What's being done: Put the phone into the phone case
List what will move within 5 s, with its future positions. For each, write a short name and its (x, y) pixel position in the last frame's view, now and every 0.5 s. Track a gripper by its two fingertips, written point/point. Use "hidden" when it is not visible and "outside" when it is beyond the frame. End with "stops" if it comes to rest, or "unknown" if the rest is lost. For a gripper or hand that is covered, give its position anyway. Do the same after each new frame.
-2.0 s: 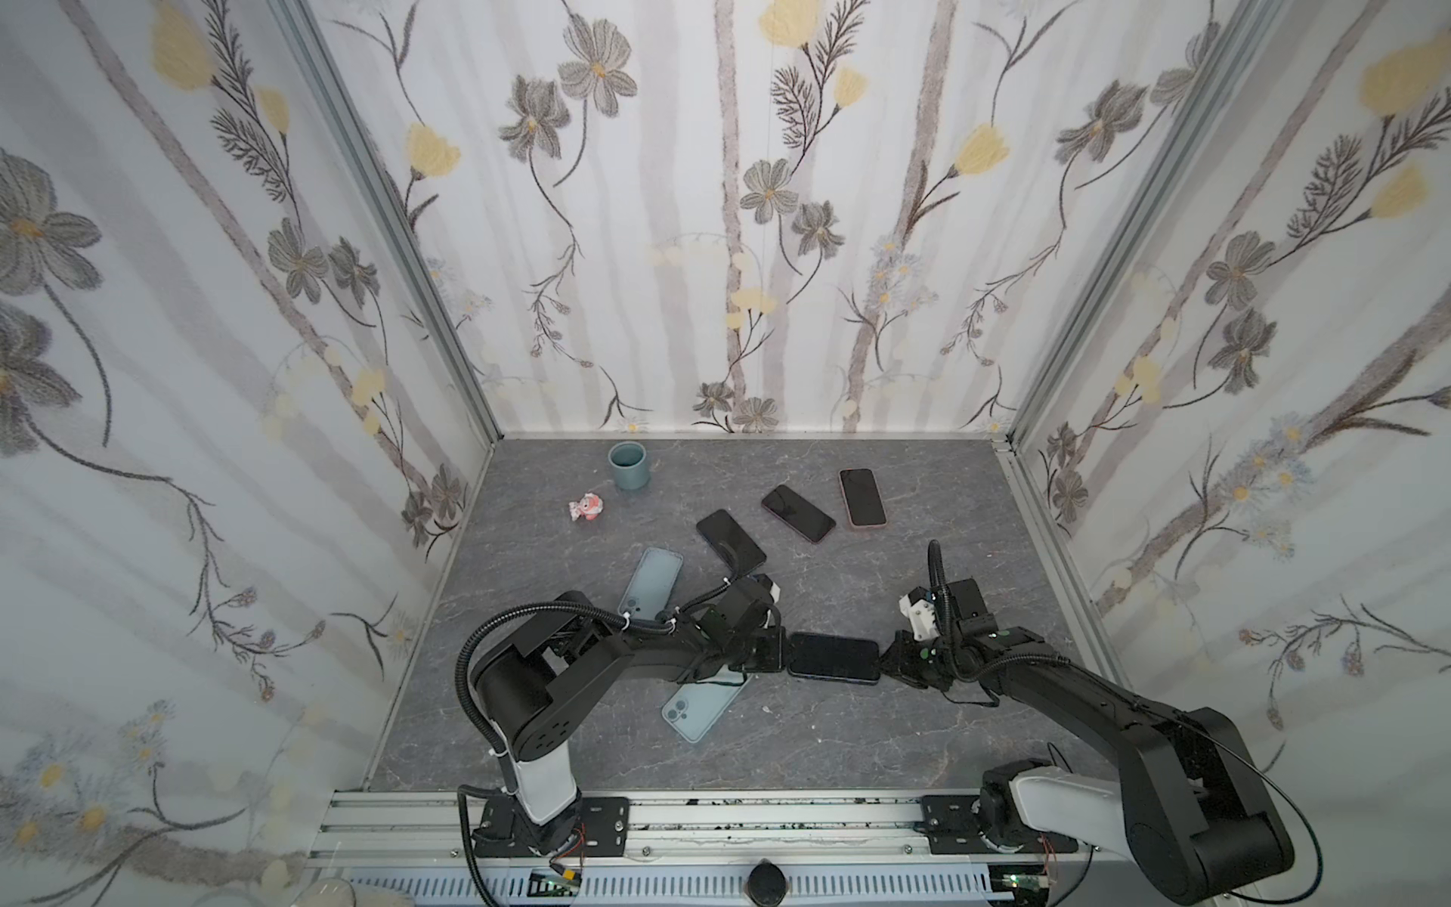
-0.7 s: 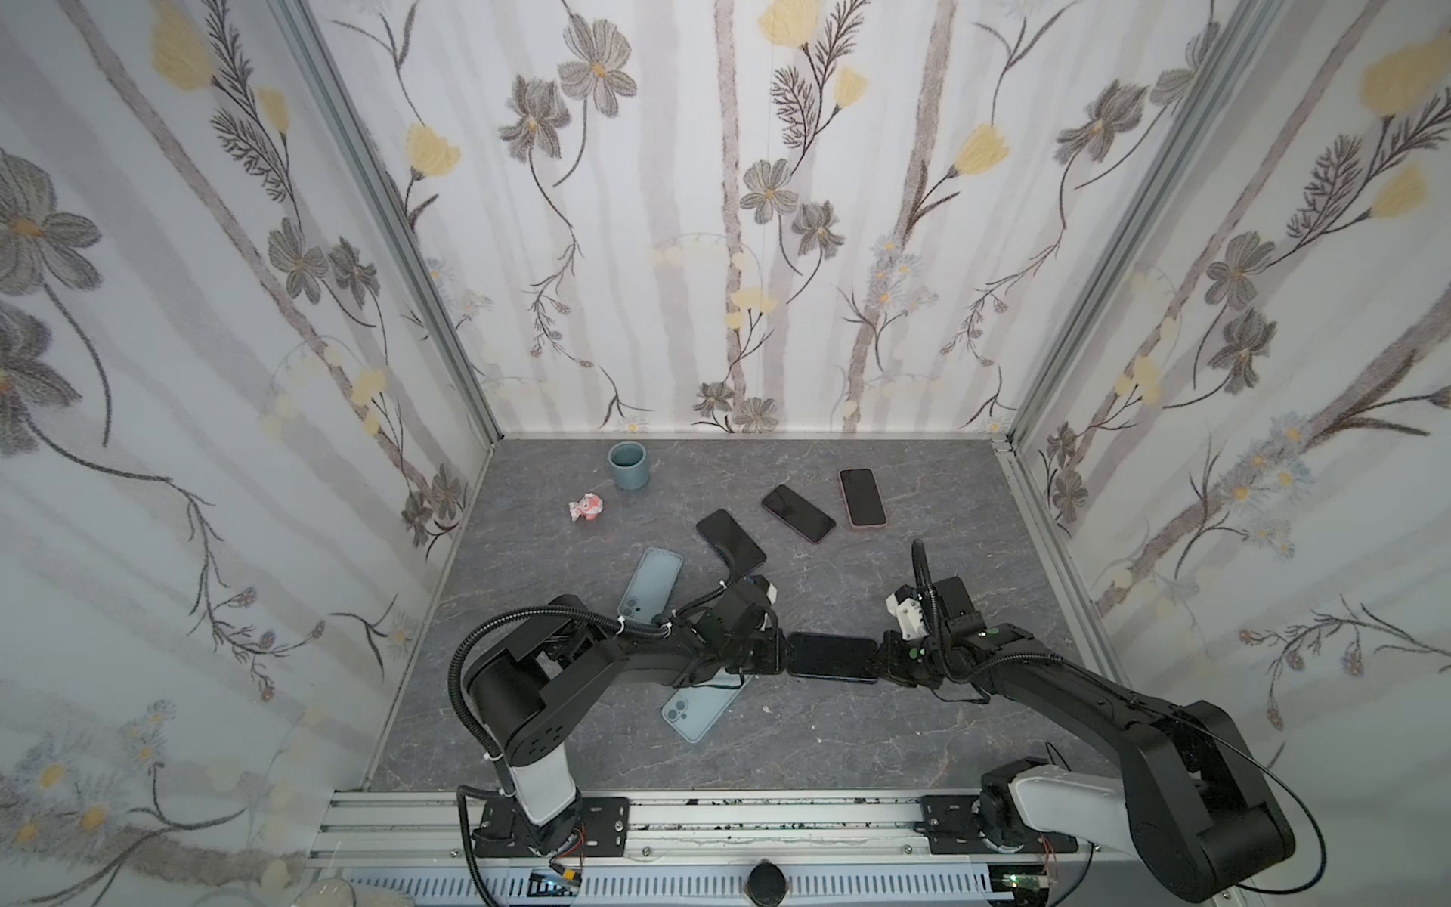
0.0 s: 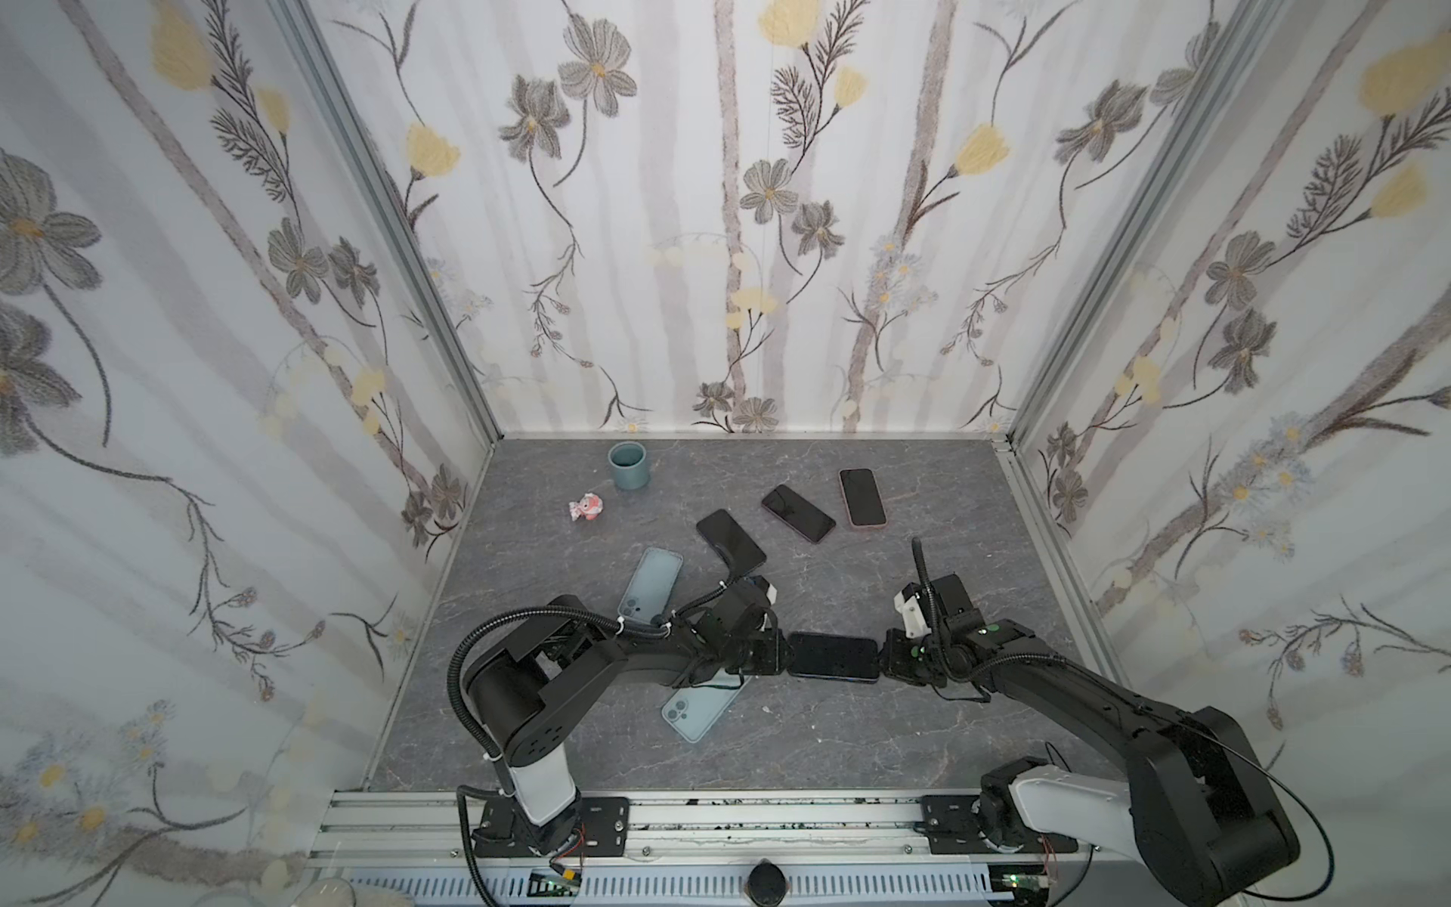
robot's left gripper: (782, 657)/(794, 657) (783, 657)/(794, 657) (782, 656)/(793, 656) (779, 641)/(792, 640) (780, 649)/(792, 648) (780, 649)/(791, 649) (781, 649)/(792, 649) (786, 627)/(797, 626) (755, 523)/(783, 534) (727, 579)/(760, 640) (739, 589)/(765, 655)
robot's right gripper: (874, 664)/(881, 666) (871, 669)/(874, 670) (869, 670)/(872, 671) (861, 620)/(883, 624) (867, 643)/(873, 644) (867, 647)/(872, 648) (864, 651)/(870, 651) (847, 618)/(855, 617) (819, 547)/(859, 528) (808, 635)/(831, 579) (825, 679)/(836, 623)

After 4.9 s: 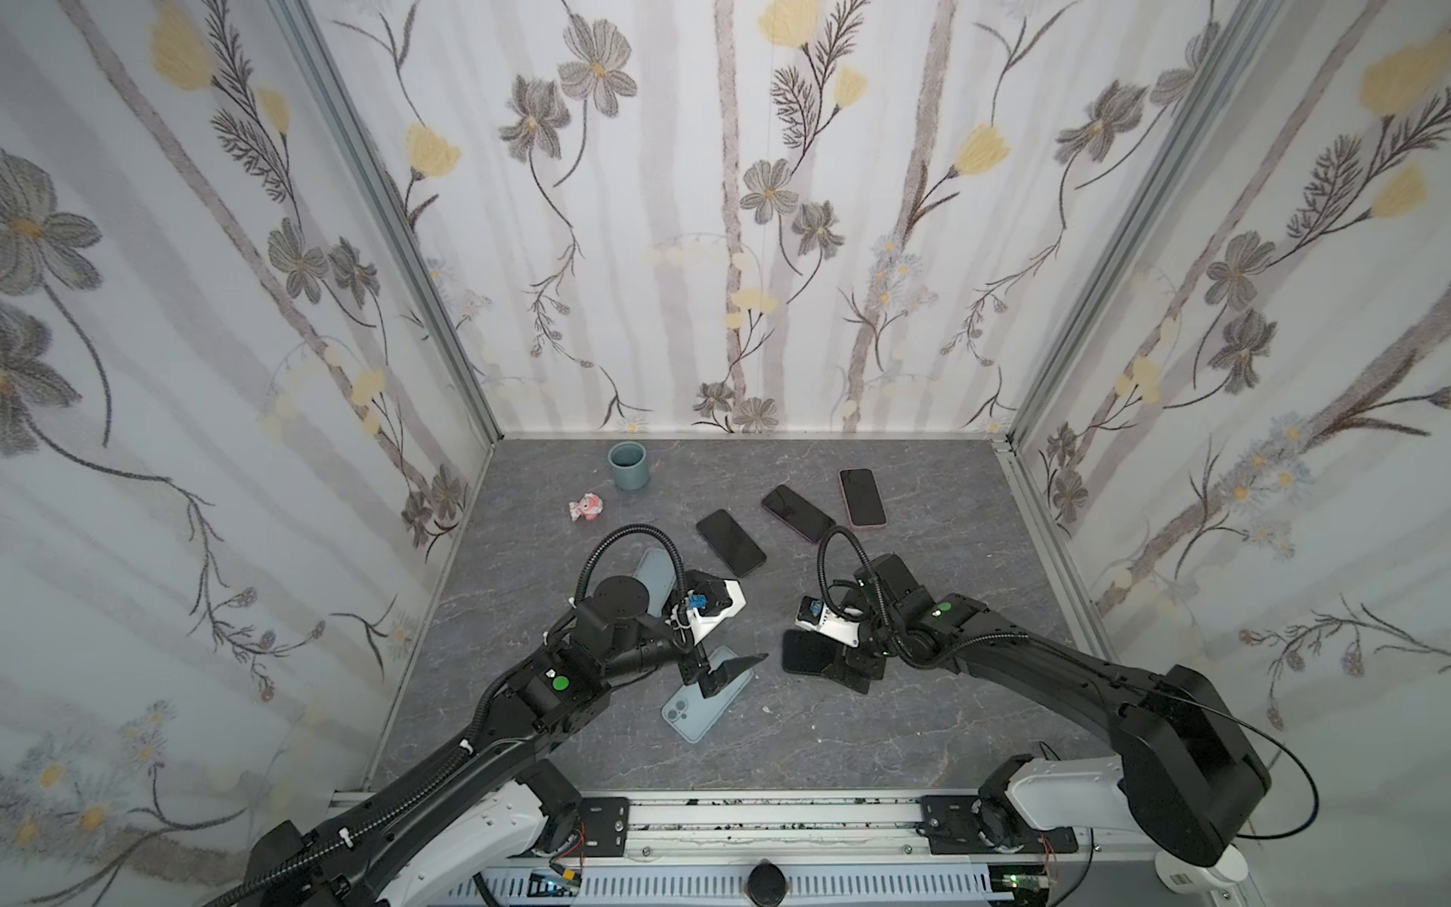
black phone in dark case: (828, 655) (828, 655) (828, 655) (828, 655) (849, 639) (903, 600) (932, 557) (928, 515) (919, 498) stops
robot's left gripper: (739, 588)/(765, 654) (742, 597)/(766, 663) (742, 601)/(765, 668) (742, 602)/(765, 669) (741, 603)/(764, 669) (739, 600)/(764, 666) (738, 599)/(763, 664) (733, 596)/(759, 660) (730, 593)/(757, 656) (730, 592)/(757, 655) (710, 563)/(749, 618)
robot's right gripper: (824, 674)/(836, 618) (824, 686)/(832, 632) (818, 672)/(828, 621) (823, 678)/(832, 625) (819, 660)/(830, 626) (880, 599)/(912, 585) (915, 554)/(951, 556) (911, 503)/(945, 505) (900, 489)/(932, 493) (887, 486)/(932, 492) (879, 484)/(926, 488)

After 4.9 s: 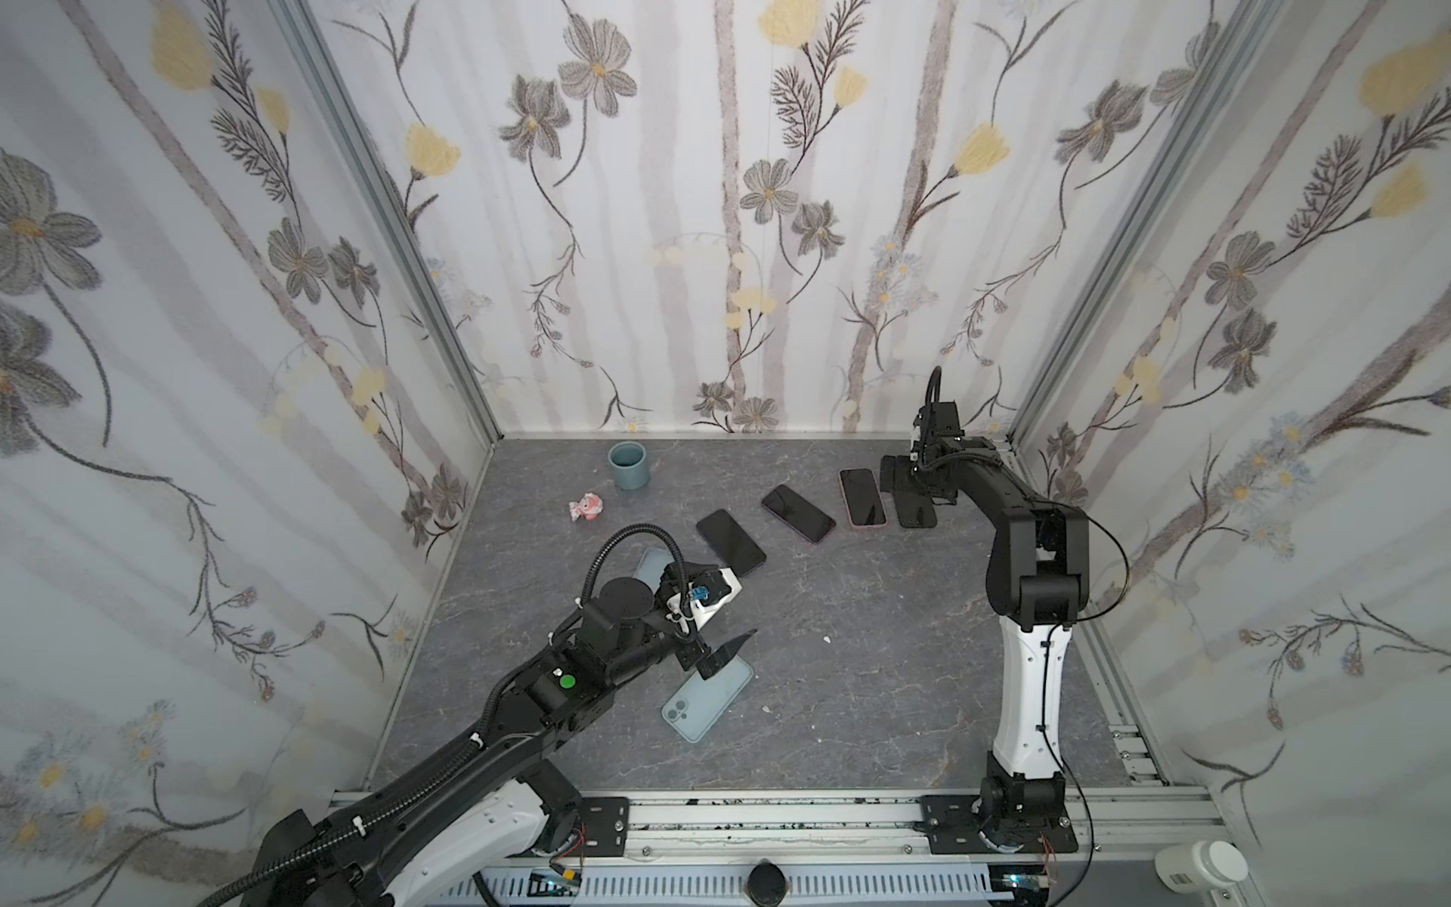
black phone with purple edge: (798, 512) (798, 512) (798, 512) (798, 512) (798, 512) (797, 514) (800, 534) (808, 557) (814, 565) (792, 569) (758, 577)
robot's left gripper: (717, 572)/(753, 630) (679, 529)/(733, 566) (668, 516)/(725, 528) (673, 529)/(724, 532) (678, 538)/(725, 537) (678, 538)/(724, 537) (675, 537)/(722, 537) (671, 535)/(718, 535) (673, 536)/(718, 536) (680, 539)/(723, 538) (693, 546)/(729, 543)
robot's right gripper: (884, 480)/(931, 485) (829, 501)/(876, 500) (777, 528)/(821, 513) (789, 507)/(830, 494) (783, 517)/(821, 500) (782, 523)/(813, 505) (782, 535)/(807, 520) (797, 571)/(824, 556) (802, 577)/(831, 560) (776, 578)/(801, 554) (741, 597)/(760, 565)

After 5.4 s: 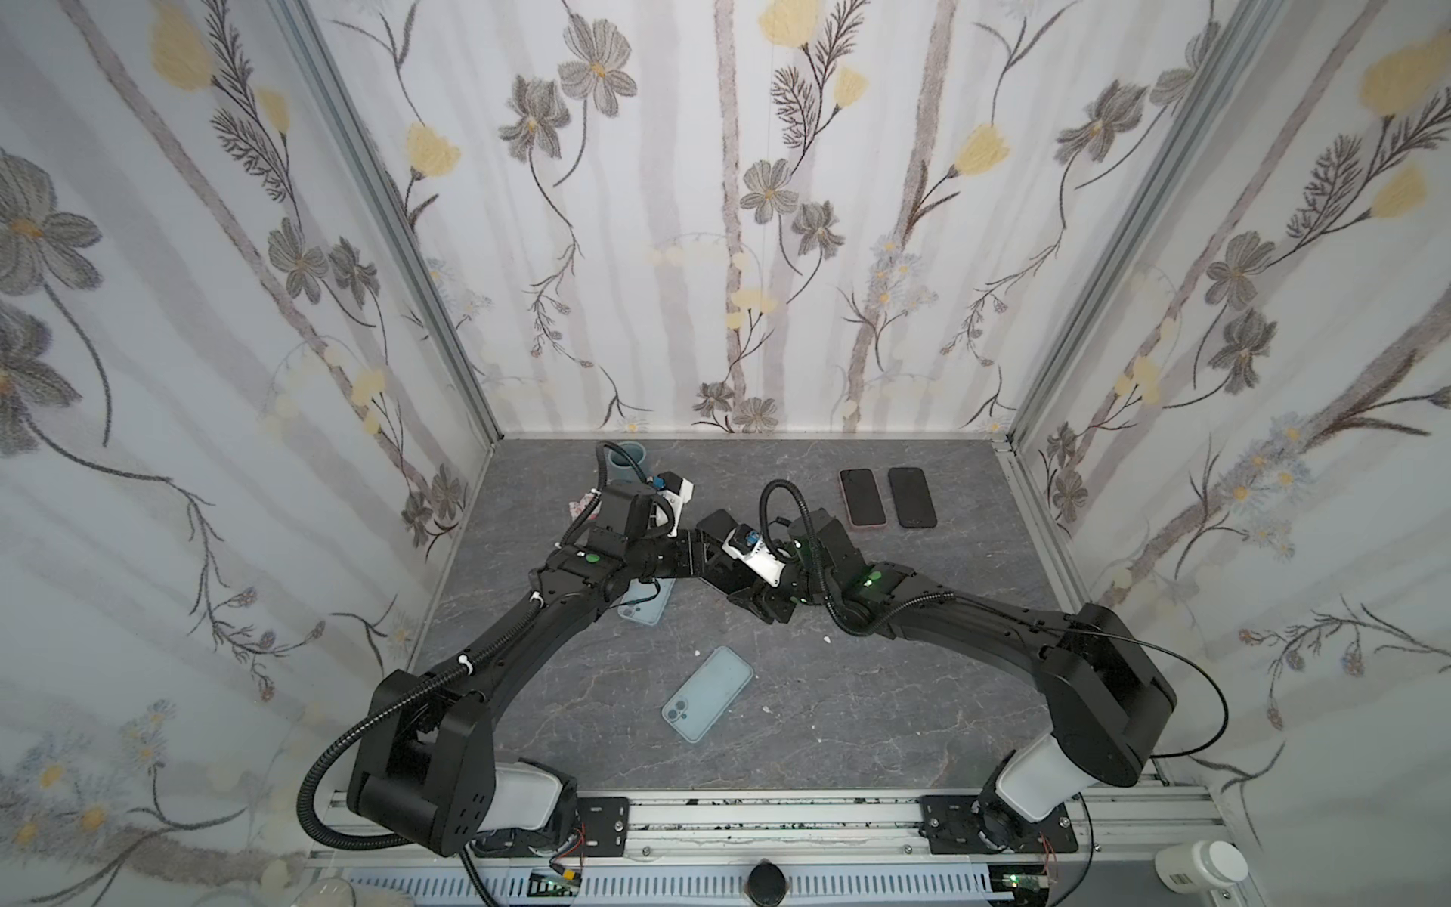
black phone with purple edge: (746, 580) (748, 578) (750, 576) (739, 551) (719, 515) (728, 525) (737, 551) (741, 560) stops
robot's left gripper: (709, 551)/(727, 549) (714, 553)/(730, 552) (728, 552)/(729, 551) (716, 532)/(718, 532) (690, 508)/(691, 508) (688, 517)/(688, 519) (694, 541)/(694, 544) (696, 547)/(695, 550) (662, 509)/(676, 532) (662, 561)/(678, 555) (710, 643)/(728, 635)
robot's right gripper: (731, 596)/(749, 562) (730, 590)/(748, 556) (731, 589)/(749, 554) (725, 570)/(760, 522) (773, 541)/(810, 493) (792, 552)/(805, 513) (779, 565)/(777, 545) (775, 566)/(774, 562) stops

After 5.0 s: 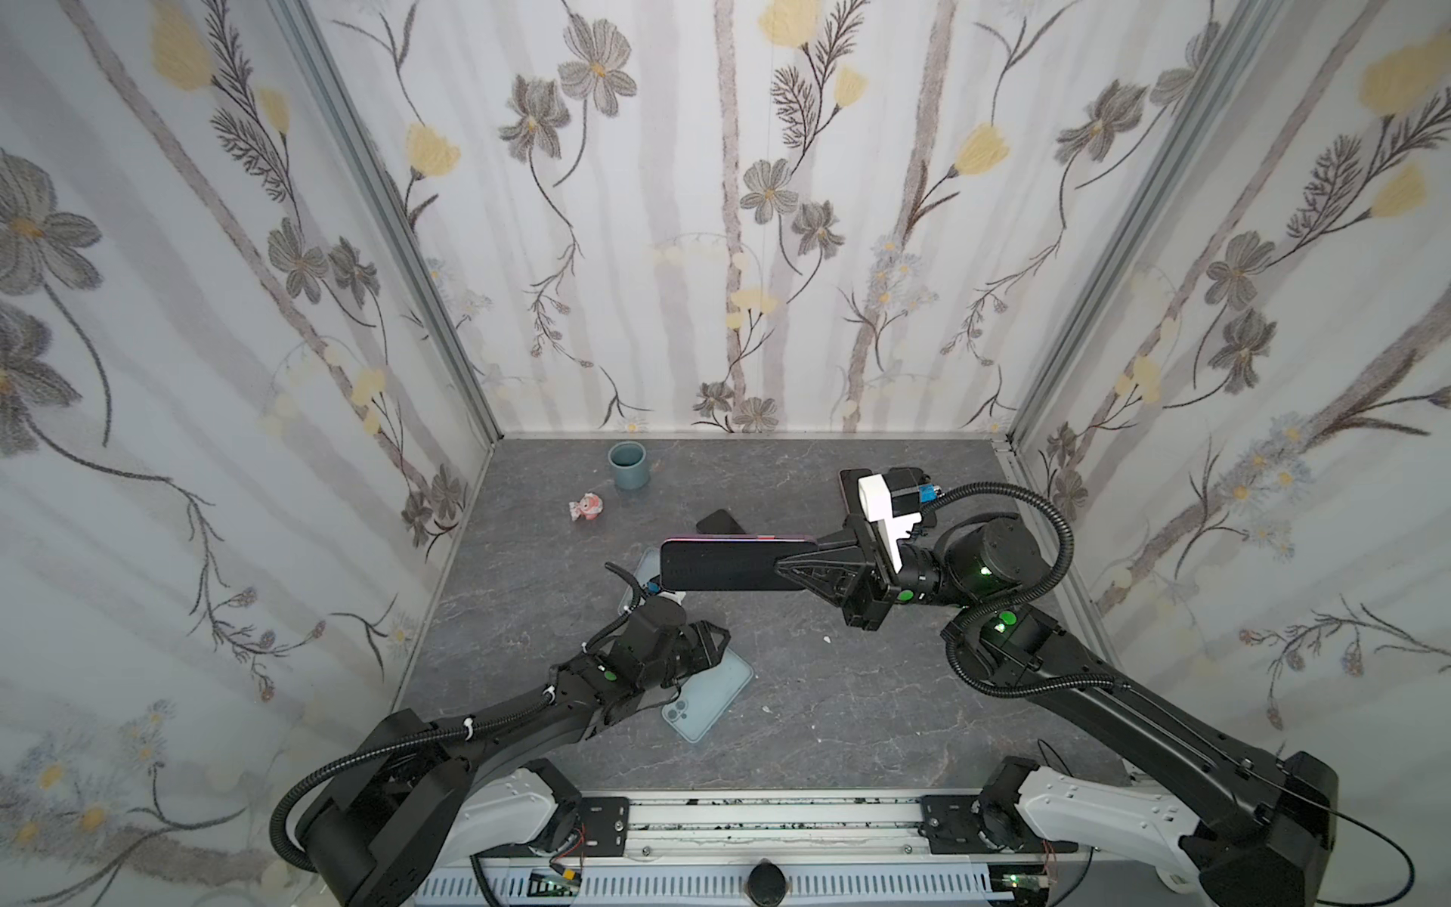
black phone with purple edge: (739, 565) (746, 565) (753, 567) (764, 531) (806, 503) (796, 542) (759, 612) (759, 630) stops
light blue phone case: (705, 694) (705, 694) (723, 667) (757, 649) stops
robot's left gripper: (710, 643)/(728, 635) (721, 655)/(741, 646) (757, 639)/(778, 631) (798, 628)/(820, 623) (761, 621)/(787, 619) (677, 625)/(703, 615) (682, 633)/(706, 623) (697, 639)/(716, 631) (709, 646)/(725, 638) stops
robot's right gripper: (777, 564)/(776, 560) (784, 566)/(783, 561) (790, 569)/(790, 564) (797, 537)/(798, 533) (842, 496)/(844, 495) (805, 540)/(808, 539) (771, 604)/(773, 604) (768, 620)/(771, 620) (770, 623)/(772, 624) stops

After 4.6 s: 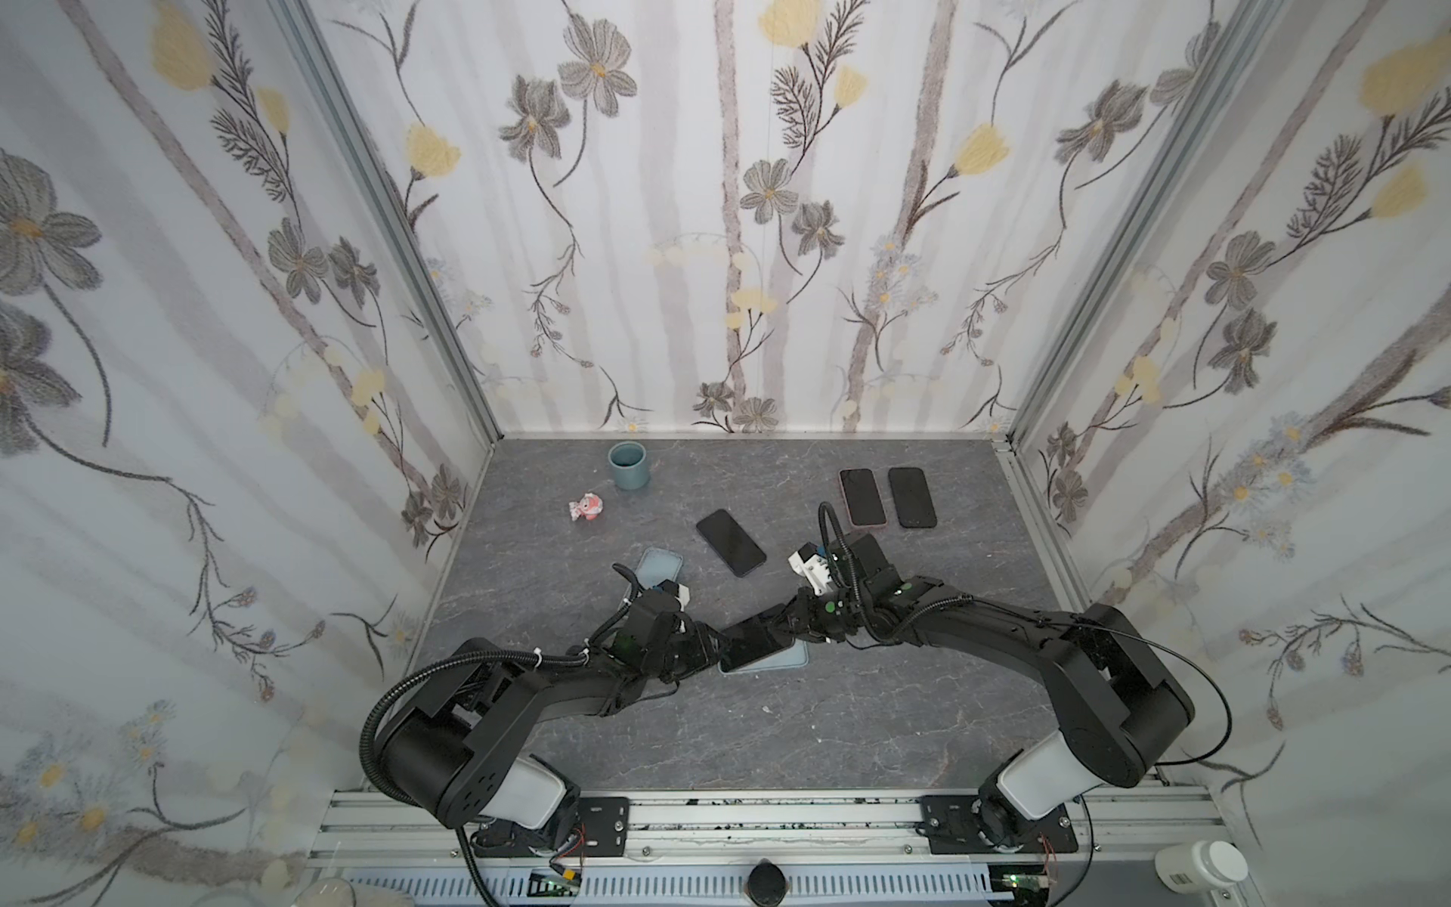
robot's right gripper: (770, 628)/(772, 629) (769, 631)/(771, 632) (772, 633)/(775, 634) (779, 637)/(790, 640) (787, 633)/(806, 636) (799, 635)/(815, 637) (803, 650)/(809, 650) stops

